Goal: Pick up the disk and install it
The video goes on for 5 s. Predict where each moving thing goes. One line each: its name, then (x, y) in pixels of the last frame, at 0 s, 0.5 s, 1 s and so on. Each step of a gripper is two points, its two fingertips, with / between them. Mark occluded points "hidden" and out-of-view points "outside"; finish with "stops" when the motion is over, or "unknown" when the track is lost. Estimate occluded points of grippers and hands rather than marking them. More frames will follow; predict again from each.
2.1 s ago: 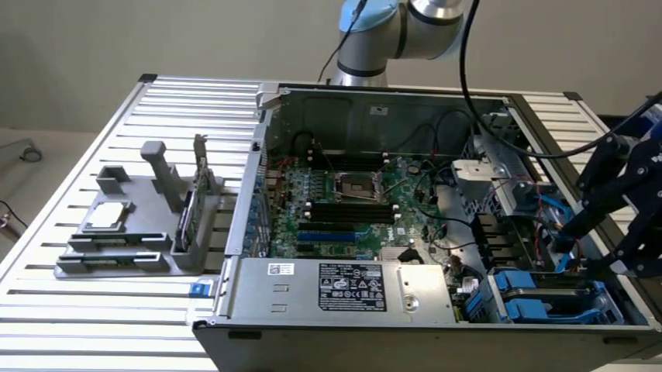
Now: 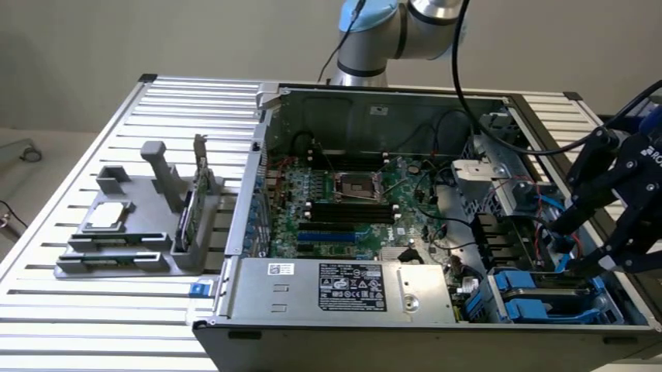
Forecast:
gripper: (574, 275)/(555, 237) (571, 275)/(552, 237) (569, 275)/(550, 237) (567, 273)/(549, 237) (564, 269)/(549, 239) (562, 267)/(547, 238) (560, 264)/(545, 235) (557, 258)/(545, 237) stops

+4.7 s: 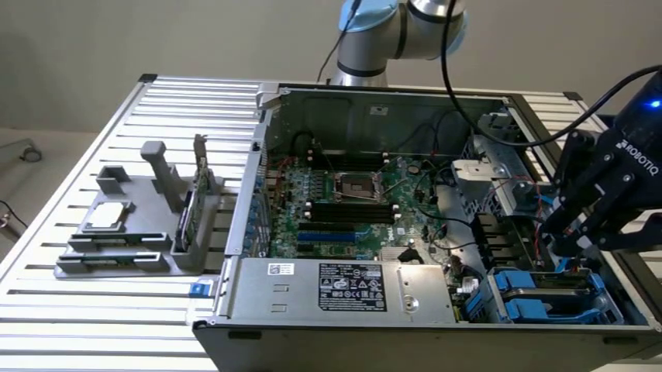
gripper: (557, 257)/(545, 236) (556, 254)/(546, 237) (556, 253)/(548, 240) (554, 250)/(551, 244) (554, 250)/(551, 245) (554, 251)/(550, 246) (552, 253)/(549, 248) (551, 256)/(548, 251) (553, 262)/(549, 256) (552, 265)/(549, 260) (550, 269)/(547, 264)

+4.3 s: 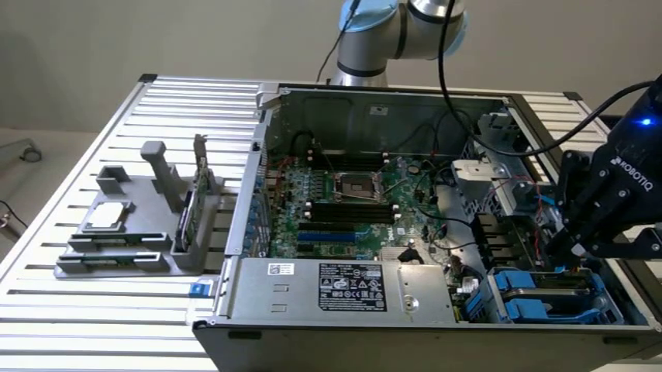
gripper: (553, 263)/(550, 258) (551, 267)/(548, 262) (549, 271)/(546, 265) (549, 273)/(546, 268) (548, 274)/(545, 269) (547, 275)/(544, 270) (549, 275)/(546, 270) stops

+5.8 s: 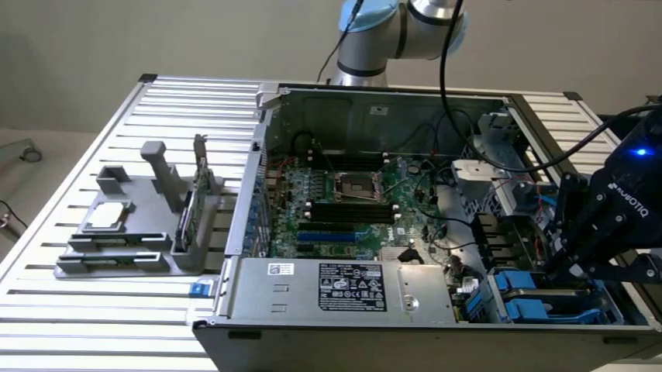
gripper: (551, 282)/(548, 277) (550, 283)/(547, 278) (551, 283)/(547, 278) (558, 290)/(545, 266) (563, 293)/(542, 256) (551, 293)/(530, 256) (534, 290)/(516, 257) (521, 276)/(514, 261) (517, 266)/(517, 266) stops

